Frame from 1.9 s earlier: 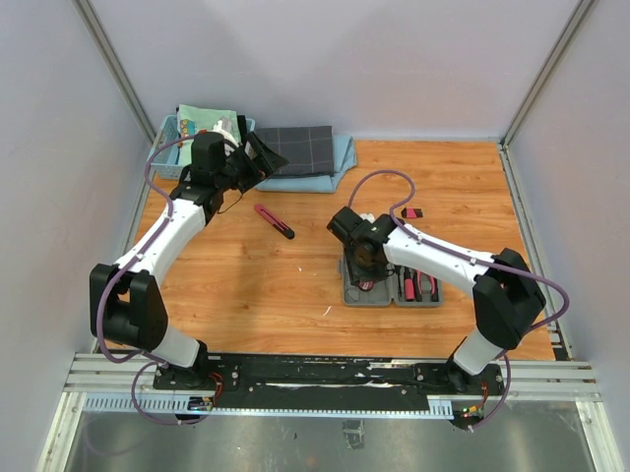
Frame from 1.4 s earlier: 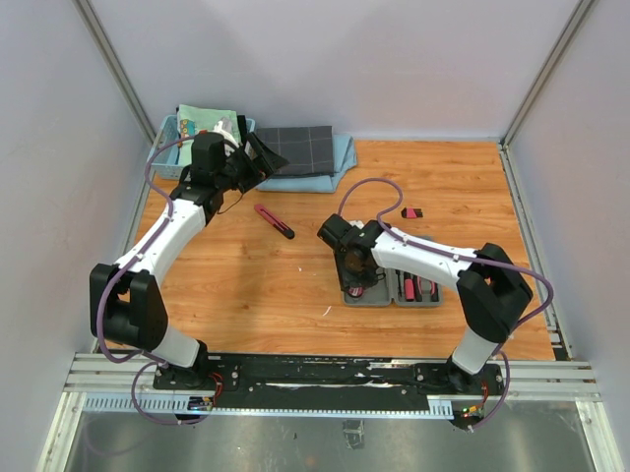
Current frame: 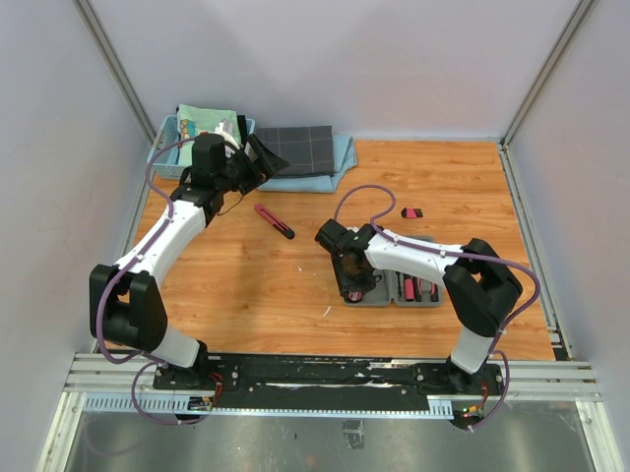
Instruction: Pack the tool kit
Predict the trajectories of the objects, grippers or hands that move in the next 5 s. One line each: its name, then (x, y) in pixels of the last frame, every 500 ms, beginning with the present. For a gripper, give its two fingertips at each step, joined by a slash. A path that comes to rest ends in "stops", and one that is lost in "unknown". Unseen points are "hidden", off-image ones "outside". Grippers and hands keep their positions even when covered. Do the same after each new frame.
robot's right gripper: (348, 295)/(361, 292) (346, 292)/(359, 289) (345, 291)/(357, 288) (341, 291)/(359, 286) (341, 287)/(355, 283) (341, 288)/(353, 285) (341, 287)/(353, 284) (342, 287)/(353, 285) (341, 288)/(350, 287) (339, 286)/(350, 284) (339, 277)/(353, 274)

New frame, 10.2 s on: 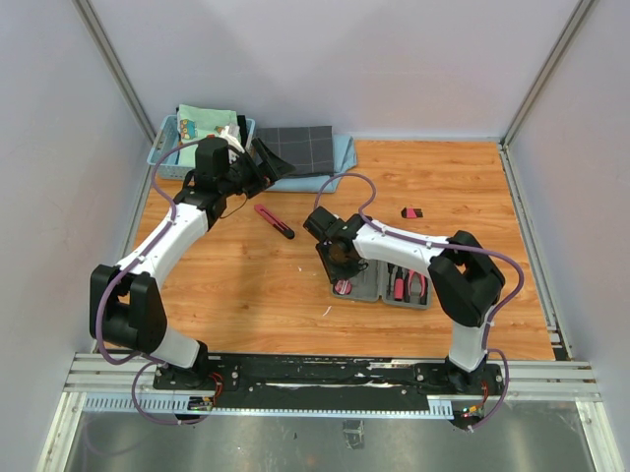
robot's right gripper: (335, 282)/(344, 279) (333, 284)/(342, 280) (329, 286)/(338, 283) (330, 287)/(338, 285) (328, 280)/(350, 272) (371, 174)/(400, 170) (401, 202)/(416, 180) (413, 217)/(418, 191) (410, 221)/(413, 197) (409, 220)/(410, 205) (410, 212)/(411, 210)

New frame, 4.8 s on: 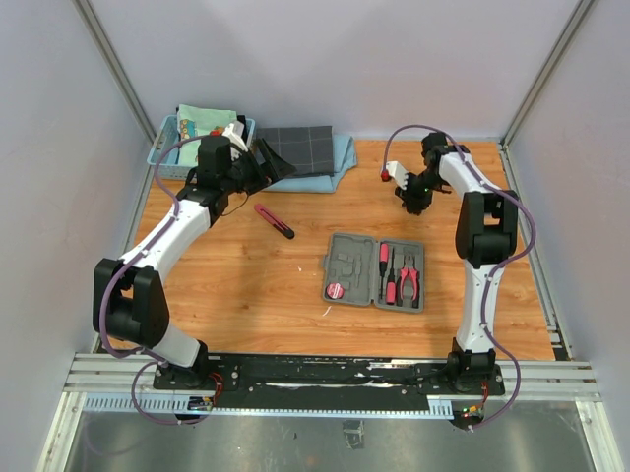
robot's right gripper: (409, 213)/(409, 210) (409, 207)/(412, 200) (404, 178)/(422, 179) (392, 188)/(416, 195) (401, 184)/(421, 196) (411, 186)/(428, 199) (411, 188)/(424, 199) (410, 191)/(421, 200) (404, 199)/(413, 204) (396, 203)/(416, 210) (398, 205)/(412, 210)

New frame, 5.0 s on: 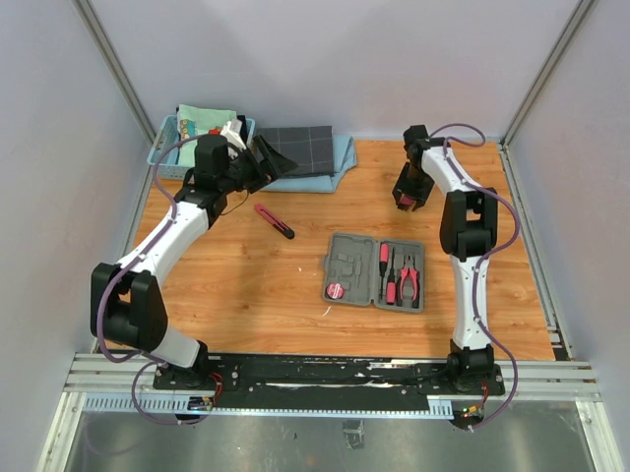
hex key set in pink holder: (406, 202) (404, 200) (403, 200) (386, 190) (355, 177) (345, 180) (353, 213) (359, 217) stops
robot's right gripper: (398, 205)/(412, 210) (395, 200)/(413, 206) (400, 200)/(411, 203) (382, 195)/(390, 200) (348, 162)/(351, 170) (331, 171)/(336, 178) (350, 219)/(360, 221) (353, 210)/(363, 210) (355, 210)/(385, 212) (344, 194)/(373, 201) (332, 208)/(361, 213)

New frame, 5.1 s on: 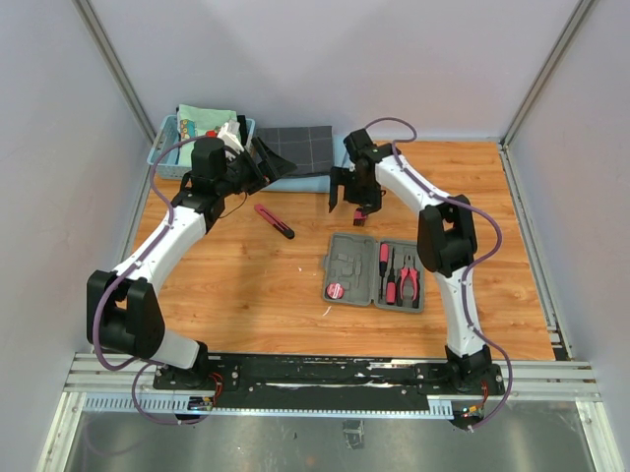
robot's left gripper: (276, 177)/(295, 165) (276, 177)/(295, 166) (276, 177)/(295, 166) (276, 177)/(295, 166) (277, 177)/(295, 167) (320, 169)/(340, 166) (345, 203)/(362, 202) (342, 213)/(356, 213) (343, 213)/(357, 214) (346, 213)/(358, 215) (346, 206)/(366, 211)
robot's right gripper: (332, 211)/(362, 216) (335, 222)/(365, 224) (333, 208)/(363, 210) (336, 221)/(366, 222) (339, 220)/(369, 221) (396, 171)/(429, 181) (428, 203)/(462, 215) (431, 210)/(465, 223) (434, 212)/(467, 225) (447, 213)/(480, 229) (436, 207)/(467, 222)

